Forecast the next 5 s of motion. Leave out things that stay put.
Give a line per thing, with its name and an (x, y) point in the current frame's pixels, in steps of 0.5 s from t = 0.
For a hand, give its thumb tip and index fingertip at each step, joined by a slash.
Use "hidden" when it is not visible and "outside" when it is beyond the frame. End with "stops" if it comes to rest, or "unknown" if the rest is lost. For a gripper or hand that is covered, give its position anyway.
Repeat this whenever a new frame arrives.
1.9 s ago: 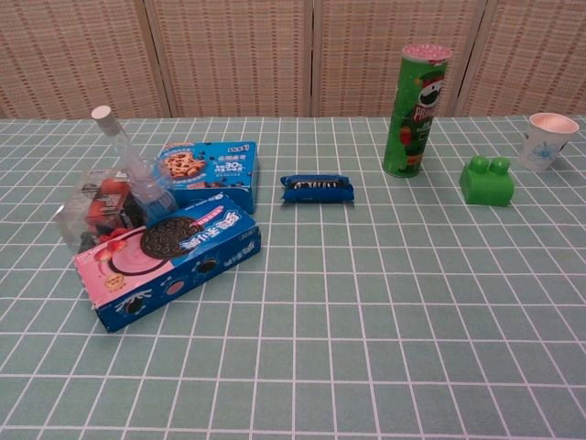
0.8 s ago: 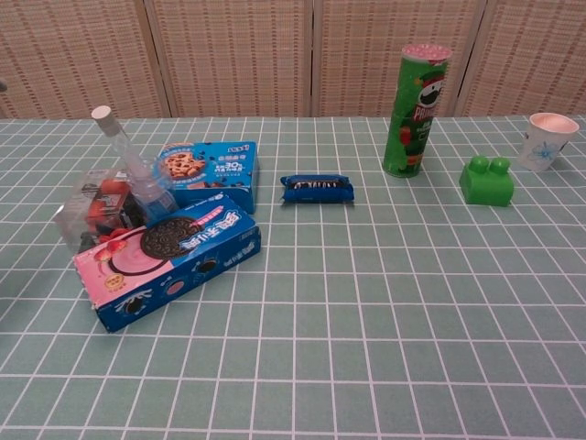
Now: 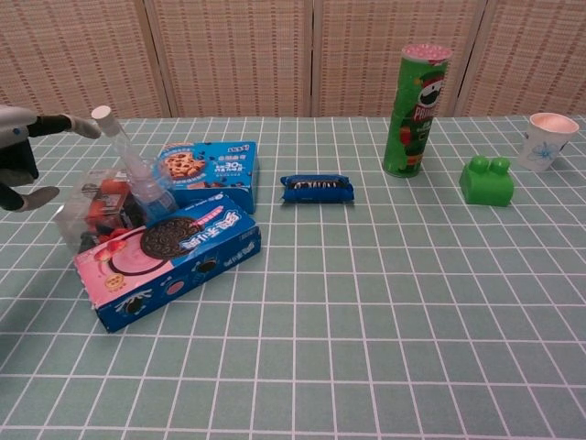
clear test tube with white stopper: (133, 166) (134, 166) (144, 166) (139, 166) (144, 165) (144, 165) (142, 165) (142, 164) (142, 159) (143, 151) (136, 122)
left robot hand: (57, 192)/(98, 134) (79, 189)/(122, 132) (99, 184)/(143, 127) (113, 192)/(146, 116) (153, 171)/(168, 124) (157, 170)/(163, 137) (157, 161)/(154, 137) (157, 149)/(153, 137) (158, 141)/(154, 135) (159, 135)/(154, 130) (152, 105)/(146, 98)

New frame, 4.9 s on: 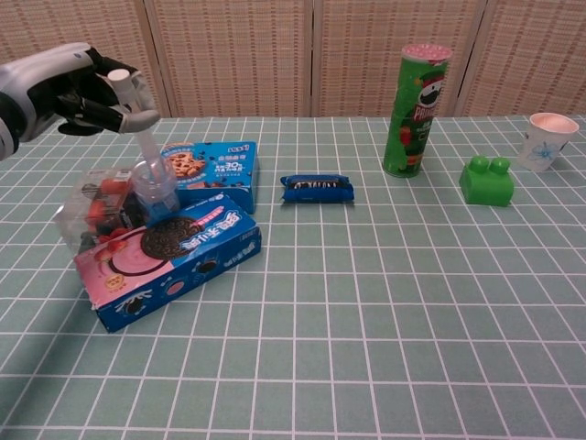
clear test tube with white stopper: (140, 129) (118, 95) (71, 71) (28, 74) (44, 82) (18, 94) (43, 88) (43, 84) (46, 78) (78, 65) (88, 79)
left robot hand: (157, 115)/(152, 110) (129, 61)/(120, 50) (77, 26)/(68, 13) (34, 31)/(23, 15) (14, 6)/(0, 0) (12, 46)/(1, 31) (10, 15)/(0, 0) (8, 11)/(0, 0) (11, 5)/(1, 0) (56, 0)/(43, 0) (84, 28)/(72, 17)

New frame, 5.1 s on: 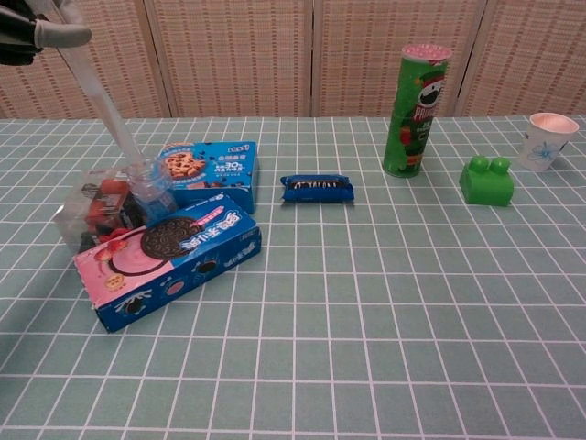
clear test tube with white stopper: (89, 82) (93, 92) (106, 112) (120, 133) (128, 147) (135, 160) (137, 165) stops
left robot hand: (89, 35)/(77, 21) (99, 54)/(89, 41) (116, 78)/(107, 67) (130, 101)/(121, 91) (139, 118)/(133, 108) (143, 140)/(144, 115) (133, 154)/(142, 115) (90, 160)/(103, 111) (10, 163)/(26, 102) outside outside

